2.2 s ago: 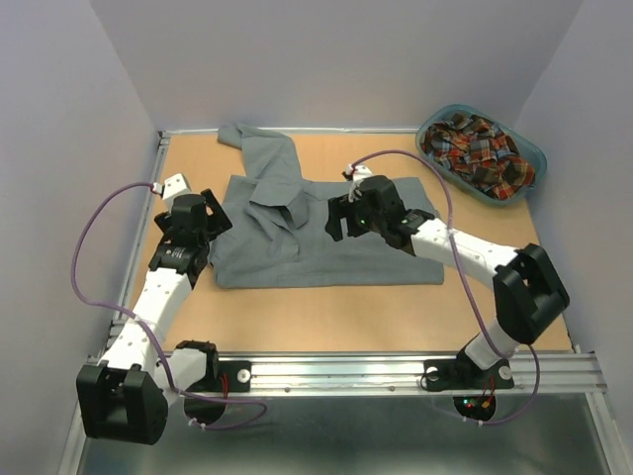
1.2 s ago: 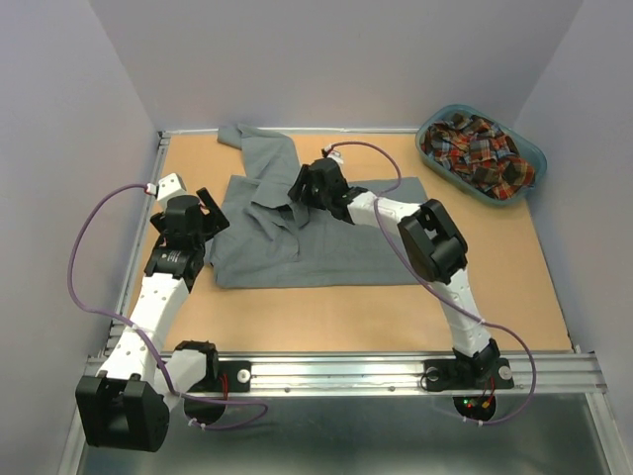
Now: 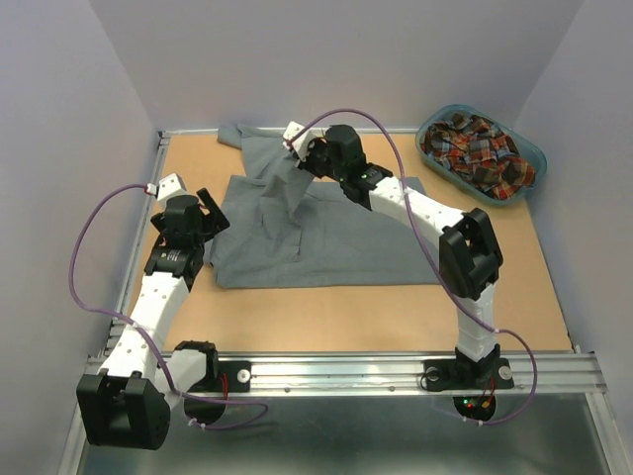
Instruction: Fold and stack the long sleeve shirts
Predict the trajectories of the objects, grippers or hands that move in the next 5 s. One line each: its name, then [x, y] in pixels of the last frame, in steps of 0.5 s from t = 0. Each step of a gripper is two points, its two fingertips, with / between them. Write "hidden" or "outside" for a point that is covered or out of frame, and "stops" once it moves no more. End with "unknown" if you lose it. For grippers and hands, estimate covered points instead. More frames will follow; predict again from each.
robot's left gripper: [188, 229]/[217, 214] [188, 230]/[218, 214] [193, 232]/[222, 217] [195, 232]/[224, 218] [195, 232]/[224, 218] [196, 233]/[225, 219] [198, 233]/[226, 219] [200, 233]/[229, 219] [204, 235]/[232, 222] [206, 236]/[234, 223] [214, 235]/[240, 223]
robot's right gripper: [300, 155]/[300, 155] [321, 176]/[321, 176] [320, 168]/[320, 168] [314, 174]/[314, 173] [351, 252]/[355, 235] [341, 246]/[360, 232] [347, 218]/[363, 208] [336, 211]/[339, 201] [336, 224]/[338, 214] [338, 222]/[338, 222] [337, 183]/[337, 183]

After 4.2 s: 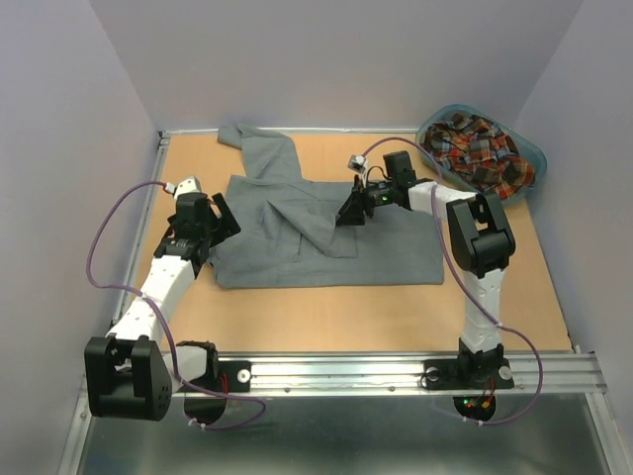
robot's left gripper: [205, 236]/[233, 223] [207, 236]/[235, 223] [227, 239]/[251, 228] [257, 245]/[270, 235] [263, 253]/[274, 241] [265, 254]/[274, 242] [265, 257]/[273, 244] [263, 263]/[268, 248] [256, 259]/[259, 243] [253, 254]/[255, 235] [249, 261]/[254, 239]
robot's right gripper: [336, 223]/[337, 215] [340, 219]/[340, 219] [330, 164]/[330, 164] [331, 140]/[331, 140] [331, 124]/[331, 124] [333, 108]/[333, 108] [348, 124]/[348, 124] [371, 184]/[372, 183] [396, 238]/[398, 236] [394, 240]/[395, 238] [389, 190]/[390, 189]

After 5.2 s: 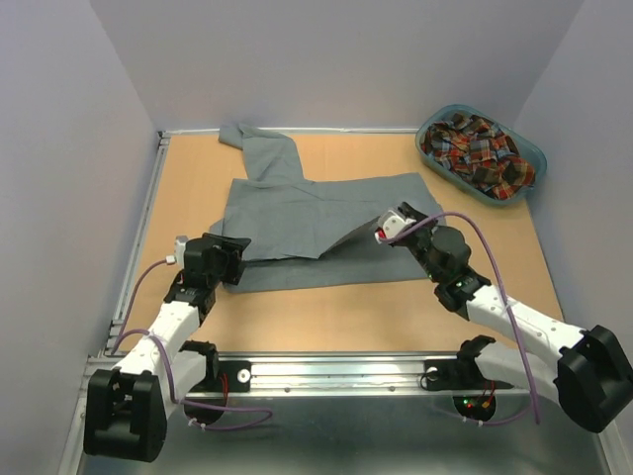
robot's left gripper: [244, 261]/[248, 240] [244, 264]/[250, 244] [233, 254]/[248, 236] [237, 268]/[254, 252] [237, 269]/[254, 253] [236, 269]/[254, 253] [234, 269]/[252, 253] [231, 265]/[250, 249] [264, 247]/[278, 238] [264, 270]/[268, 266] [244, 271]/[248, 266]
robot's right gripper: [400, 205]/[403, 202] [418, 225]/[446, 215] [421, 233]/[440, 237] [421, 246]/[437, 255] [415, 246]/[426, 253] [422, 249]/[422, 249] [426, 228]/[426, 228] [410, 222]/[434, 226] [352, 232]/[368, 231] [345, 260]/[354, 261] [371, 254]/[379, 258]

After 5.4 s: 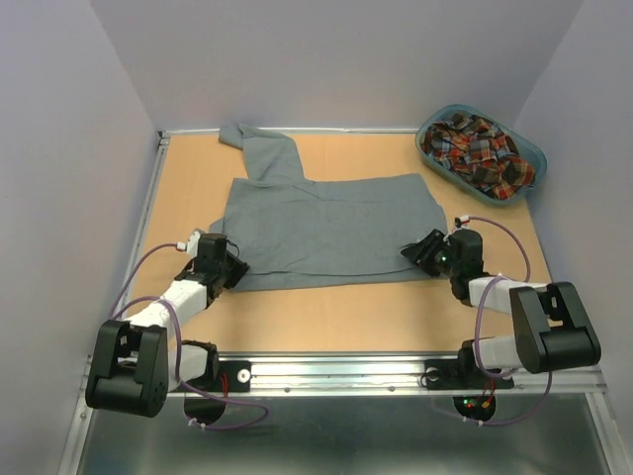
grey long sleeve shirt: [322, 223] [322, 223] [322, 223] [322, 223] [322, 224] [320, 225] [320, 225] [320, 235] [319, 244] [320, 253] [321, 262]
robot's left gripper: [243, 271]/[246, 266] [240, 268]/[249, 258] [241, 267]/[248, 259] [238, 272]/[243, 264] [235, 272]/[239, 264] [223, 258]/[240, 238] [235, 246]/[260, 231] [237, 258]/[262, 248] [228, 257]/[255, 244] [242, 245]/[267, 234] [235, 267]/[261, 255]
robot's right gripper: [403, 251]/[410, 256] [396, 236]/[403, 240] [288, 234]/[295, 234] [269, 250]/[277, 251] [310, 211]/[318, 214] [346, 194]/[364, 194] [377, 237]/[401, 234] [376, 249]/[401, 246] [379, 253]/[405, 250] [367, 237]/[392, 233] [379, 258]/[404, 255]

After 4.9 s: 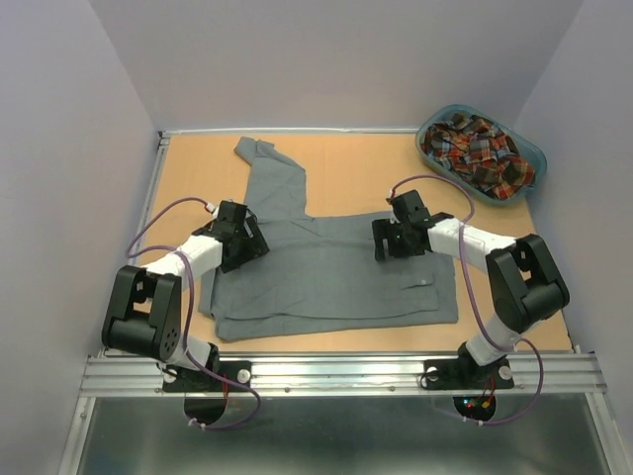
robot's left gripper: [238, 264]/[264, 252] [213, 213]/[240, 201] [226, 213]/[250, 205] [240, 208]/[249, 205] [248, 204]/[248, 204] [249, 192]/[249, 192] [249, 185]/[249, 185] [246, 184]/[246, 184] [240, 182]/[241, 182] [233, 201]/[233, 201] [232, 231]/[233, 231]
robot's right gripper: [378, 257]/[403, 254] [393, 208]/[419, 206] [399, 214]/[420, 213] [398, 215]/[419, 213] [406, 210]/[425, 207] [407, 210]/[420, 207] [406, 209]/[417, 205] [413, 207]/[415, 206] [418, 197]/[419, 197] [421, 215]/[423, 215] [417, 228]/[421, 228]

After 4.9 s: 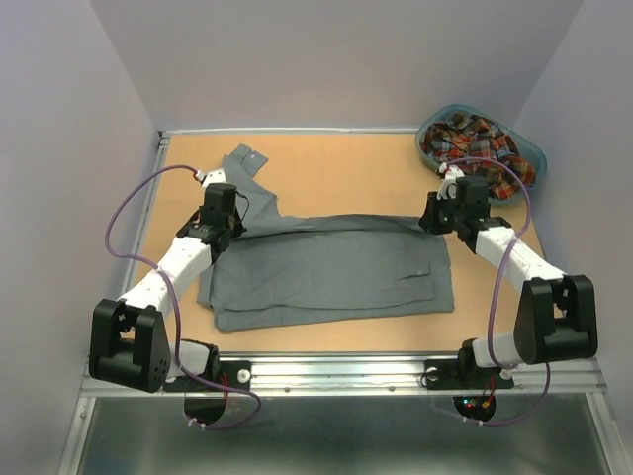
grey long sleeve shirt: [320, 263] [319, 265] [318, 266] [318, 266] [318, 266] [318, 266] [318, 266] [320, 270] [324, 275] stops
robot's left gripper: [232, 225]/[233, 225] [230, 254]/[233, 252] [213, 246]/[233, 237] [208, 227]/[238, 213] [208, 197]/[234, 184] [207, 188]/[230, 176] [230, 184]/[230, 184] [248, 170]/[248, 170] [259, 267]/[261, 266] [229, 263]/[255, 250] [238, 244]/[249, 236]
robot's right gripper: [418, 222]/[422, 222] [419, 250]/[426, 251] [419, 238]/[431, 240] [392, 234]/[411, 239] [383, 235]/[405, 236] [380, 238]/[401, 236] [372, 245]/[391, 240] [376, 238]/[397, 231] [385, 231]/[410, 228] [394, 231]/[422, 234] [409, 241]/[422, 246]

